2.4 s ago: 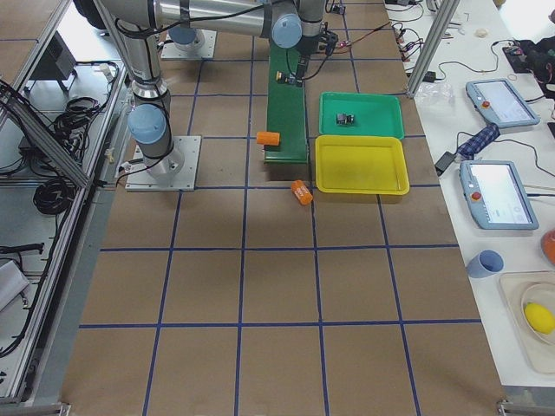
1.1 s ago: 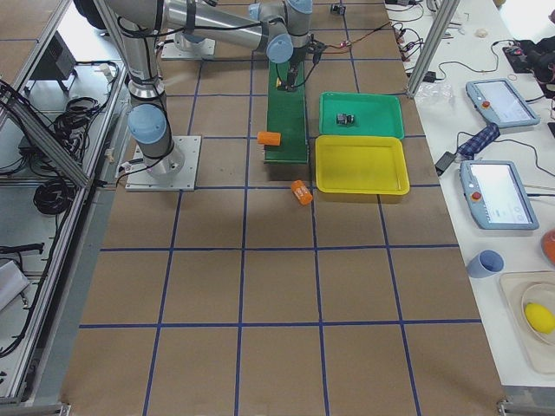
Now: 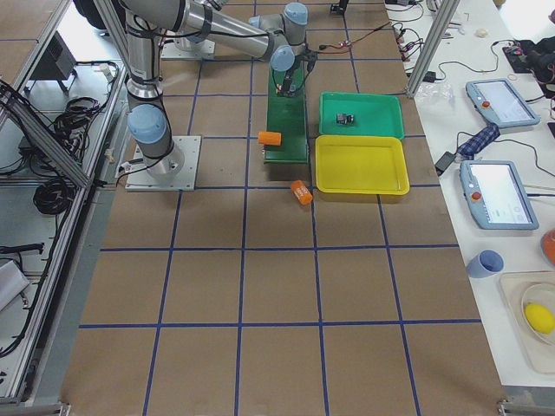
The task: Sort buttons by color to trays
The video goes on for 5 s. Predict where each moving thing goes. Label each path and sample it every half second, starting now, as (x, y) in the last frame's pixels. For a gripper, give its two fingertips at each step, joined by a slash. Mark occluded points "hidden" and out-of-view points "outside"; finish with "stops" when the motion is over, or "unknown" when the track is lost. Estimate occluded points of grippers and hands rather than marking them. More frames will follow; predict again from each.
yellow push button: (285, 91) (294, 95) (302, 98) (313, 109) (330, 135) (347, 161) (350, 169) (350, 174) stops
yellow push button: hidden hidden hidden hidden hidden (290, 63) (290, 65) (290, 68) (290, 70) (290, 73) (290, 76)
green push button: hidden hidden hidden hidden hidden (287, 38) (285, 41) (284, 45) (284, 48) (284, 50) (284, 53)
plain orange cylinder: (270, 138) (270, 139) (270, 140) (271, 142) (272, 145) (273, 147) (276, 149) (278, 151) (279, 164) (280, 177) (281, 190)
robot's left gripper: (344, 12)/(341, 16) (337, 8)/(336, 9) (321, 11)/(319, 13) (304, 24)/(299, 25) (304, 32)/(298, 32) (297, 38)/(291, 38) (304, 31)/(289, 32) (309, 0)/(299, 6) outside outside outside
robot's right gripper: (290, 83)/(286, 97) (287, 92)/(284, 100) (292, 91)/(290, 97) (321, 110)/(318, 117) (342, 138)/(341, 145) (349, 163)/(348, 170) (349, 159)/(348, 175) (345, 143)/(343, 160) (312, 97)/(308, 115) (299, 85)/(295, 102) (296, 80)/(292, 96)

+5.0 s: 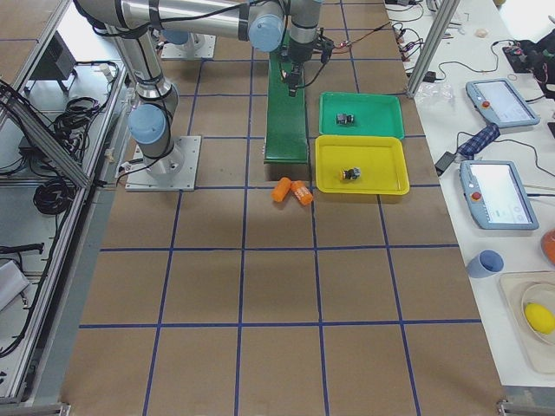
yellow push button: (290, 76) (290, 79) (290, 83) (290, 85) (290, 88) (290, 90) (297, 97) (317, 111) (336, 126) (345, 136) (346, 145)
robot's right gripper: (296, 80)/(292, 96) (295, 79)/(291, 94) (297, 77)/(293, 92) (297, 77)/(293, 91) (296, 80)/(293, 94) (294, 85)/(291, 98) (289, 94)/(287, 102) (299, 95)/(297, 101) (332, 118)/(330, 125) (345, 143)/(344, 150) (346, 140)/(344, 149)

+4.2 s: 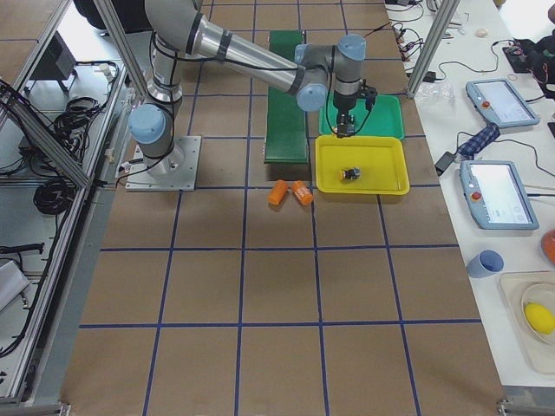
yellow push button: (343, 131) (345, 140) (347, 148) (349, 157) stops
green push button: hidden hidden hidden hidden hidden (284, 87) (284, 91) (285, 94) (285, 98) (285, 101) (285, 104)
robot's right gripper: (341, 130)/(340, 137) (345, 144)/(345, 151) (347, 140)/(345, 153) (350, 133)/(348, 152) (336, 114)/(322, 130) (303, 104)/(279, 112) (289, 100)/(265, 105) (292, 97)/(270, 100) (297, 98)/(276, 100) (296, 102)/(275, 103) (295, 106)/(274, 106)

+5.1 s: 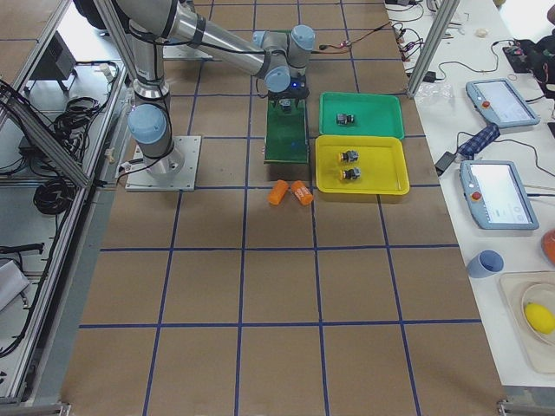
green push button: (285, 105) (284, 106) (291, 106) (310, 104) (324, 109) (336, 117) (342, 123) (343, 126) stops
robot's right gripper: (294, 106)/(274, 107) (291, 108)/(272, 108) (290, 110)/(280, 111) (311, 105)/(303, 109) (330, 108)/(326, 114) (336, 116)/(336, 122) (342, 121)/(343, 129) (339, 110)/(341, 123) (323, 77)/(323, 93) (292, 59)/(291, 76) (283, 63)/(281, 80)

